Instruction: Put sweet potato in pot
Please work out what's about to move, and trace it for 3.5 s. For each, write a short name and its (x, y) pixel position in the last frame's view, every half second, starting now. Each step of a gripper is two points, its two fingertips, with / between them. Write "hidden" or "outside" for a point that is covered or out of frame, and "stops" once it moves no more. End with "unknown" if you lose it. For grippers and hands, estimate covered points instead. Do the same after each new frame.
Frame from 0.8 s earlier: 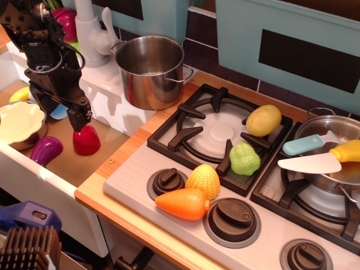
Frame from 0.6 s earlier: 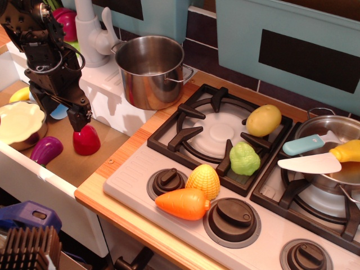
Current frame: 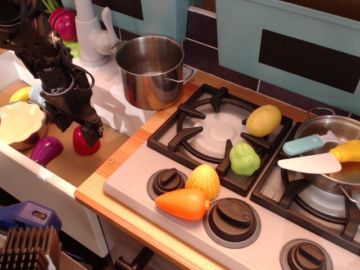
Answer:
red toy sweet potato: (86, 140) (86, 138) (84, 128) (82, 118) (83, 93) (94, 71) (98, 50) (112, 31)
black robot gripper: (63, 130)/(91, 145) (66, 138)/(92, 152) (65, 128)/(91, 142) (65, 117)/(90, 131) (67, 92)/(93, 107) (77, 69)/(104, 85) (81, 48)/(108, 66) (96, 28)/(123, 48)

